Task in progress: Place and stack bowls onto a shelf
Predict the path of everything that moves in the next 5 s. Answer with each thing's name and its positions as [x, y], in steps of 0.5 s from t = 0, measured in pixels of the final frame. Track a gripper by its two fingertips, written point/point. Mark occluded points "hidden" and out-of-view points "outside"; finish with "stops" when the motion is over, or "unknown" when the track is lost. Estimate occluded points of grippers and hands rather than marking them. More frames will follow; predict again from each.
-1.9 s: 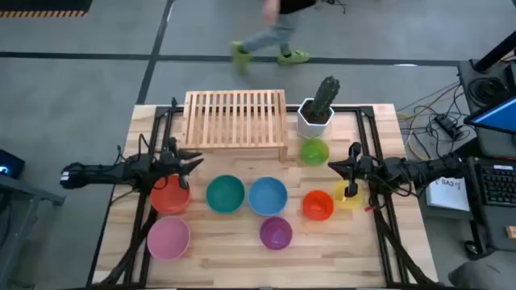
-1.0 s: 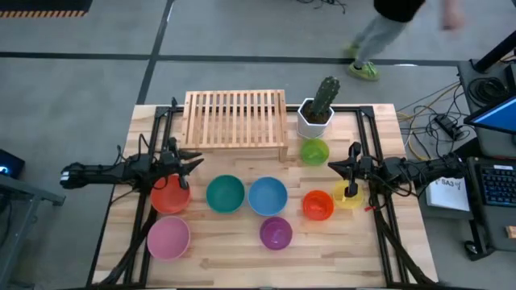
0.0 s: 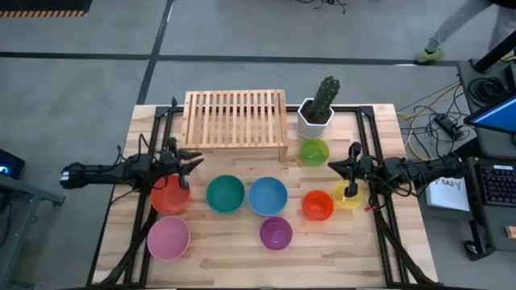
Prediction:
robot's left gripper: [202, 154]/[203, 158] [202, 154]/[203, 158] [199, 151]/[199, 153] [194, 155]/[192, 158] [184, 166]/[180, 169] [204, 176]/[202, 180] [205, 169]/[205, 173] [204, 165]/[204, 170] stops
robot's right gripper: [326, 166]/[326, 166] [326, 166]/[326, 166] [329, 159]/[329, 159] [314, 159]/[314, 159] [289, 178]/[289, 178] [275, 194]/[275, 194] [261, 201]/[261, 200] [258, 204]/[258, 204] [256, 207]/[256, 202] [258, 221]/[259, 211] [259, 215]/[259, 215]

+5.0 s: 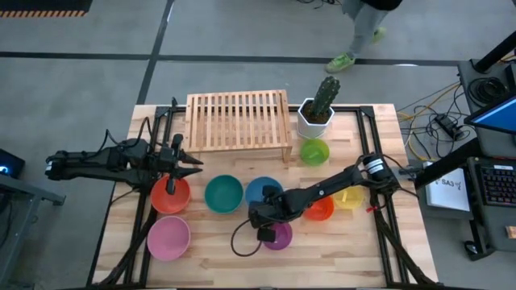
blue bowl: [264, 195] [264, 192] [251, 174] [257, 123] [261, 113] stops
robot's left gripper: [204, 165]/[204, 169] [204, 164]/[204, 169] [204, 164]/[204, 168] [204, 163]/[204, 168] [204, 163]/[204, 168] [204, 163]/[204, 168] [204, 163]/[204, 168] [204, 163]/[204, 168] [204, 163]/[204, 168] [212, 169]/[212, 173] [221, 193]/[221, 197]
robot's right gripper: [259, 215]/[259, 215] [258, 211]/[258, 211] [245, 196]/[245, 196] [254, 135]/[254, 135] [256, 126]/[256, 126] [256, 128]/[256, 128] [257, 131]/[258, 128] [255, 129]/[256, 125] [251, 123]/[252, 119] [260, 143]/[261, 139] [273, 186]/[273, 184]

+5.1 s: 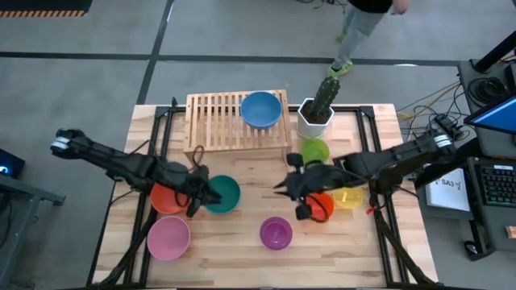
teal bowl: [221, 194] [221, 194] [221, 194] [221, 194] [222, 195] [224, 197] [232, 197] [251, 157] [257, 98] [257, 97] [260, 102]
robot's left gripper: [222, 200]/[221, 204] [222, 211]/[222, 215] [218, 223]/[217, 230] [220, 209]/[220, 221] [224, 212]/[224, 223] [226, 219]/[226, 219] [228, 225]/[228, 225] [245, 176]/[245, 176] [257, 117]/[257, 117] stops
robot's right gripper: [274, 193]/[274, 190] [287, 197]/[286, 195] [291, 195]/[291, 192] [294, 194]/[293, 191] [295, 201]/[294, 198] [297, 205]/[296, 202] [298, 208]/[297, 205] [294, 213]/[294, 210] stops

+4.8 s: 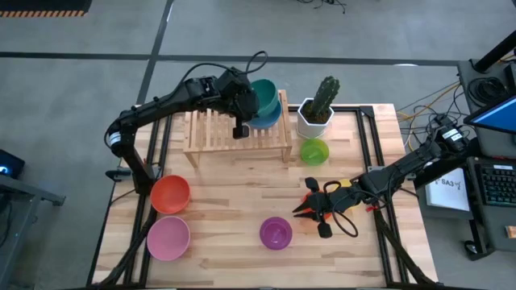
robot's left gripper: [258, 115]/[258, 116] [257, 112]/[257, 117] [255, 108]/[255, 115] [257, 117]/[257, 118] [266, 113]/[266, 113] [272, 121]/[272, 121] [274, 119]/[274, 119] [272, 121]/[272, 121] [250, 150]/[250, 150] [230, 178]/[230, 178] [229, 178]/[229, 178]
robot's right gripper: [293, 216]/[293, 214] [293, 216]/[293, 214] [293, 216]/[293, 214] [293, 216]/[293, 214] [293, 215]/[292, 212] [293, 215]/[292, 212] [293, 215]/[292, 212] [293, 215]/[292, 212] [290, 202]/[291, 200] [298, 195]/[299, 194] [303, 215]/[305, 213]

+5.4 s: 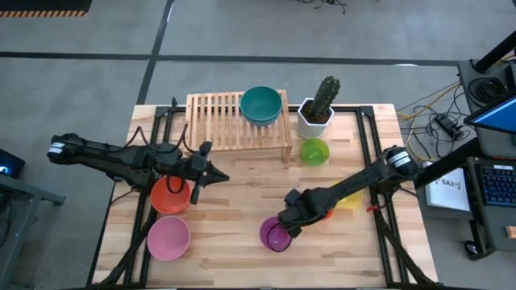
small orange bowl: [318, 205] [318, 205] [318, 205] [297, 198] [268, 212] [258, 225] [258, 226] [247, 200] [233, 167] [220, 135] [213, 118]
robot's left gripper: [229, 178]/[229, 178] [230, 177]/[230, 177] [231, 176]/[231, 177] [233, 174]/[232, 176] [242, 186]/[238, 197] [249, 213]/[240, 222] [251, 226]/[244, 232] [250, 228]/[250, 228] [248, 221]/[248, 221] [224, 156]/[224, 156] [213, 117]/[213, 117]
robot's right gripper: [302, 216]/[303, 214] [302, 214]/[305, 211] [301, 210]/[305, 207] [301, 208]/[301, 208] [270, 227]/[270, 227] [267, 240]/[267, 240] [267, 240]/[267, 240] [264, 237]/[263, 234] [274, 233]/[269, 223] [284, 226]/[279, 216] [283, 227]/[279, 218]

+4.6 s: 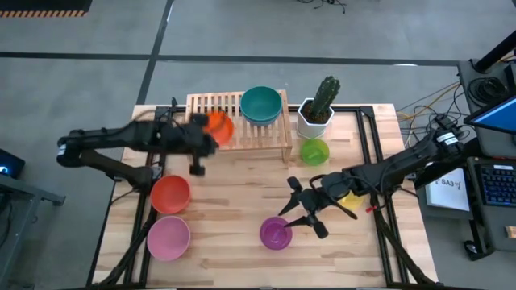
small orange bowl: [217, 128] [212, 115] [211, 108] [214, 111] stops
small yellow bowl: [348, 194] [348, 194] [348, 194] [348, 194] [348, 194] [348, 194] [348, 194] [348, 194] [348, 194] [342, 194] [297, 197]
robot's left gripper: [219, 144]/[219, 144] [214, 115]/[214, 115] [220, 120]/[220, 120] [217, 120]/[218, 125] [216, 146]/[216, 152] [222, 170]/[221, 176] [223, 168]/[221, 175] [223, 168]/[221, 175] [223, 168]/[221, 175] [223, 168]/[222, 174] [225, 164]/[224, 170]
robot's right gripper: [284, 227]/[279, 217] [283, 227]/[279, 218] [283, 227]/[279, 218] [282, 226]/[278, 216] [277, 195]/[279, 188] [291, 191]/[295, 188] [319, 191]/[325, 190] [331, 194]/[337, 193] [331, 200]/[337, 198] [330, 199]/[330, 199] [296, 203]/[296, 203]

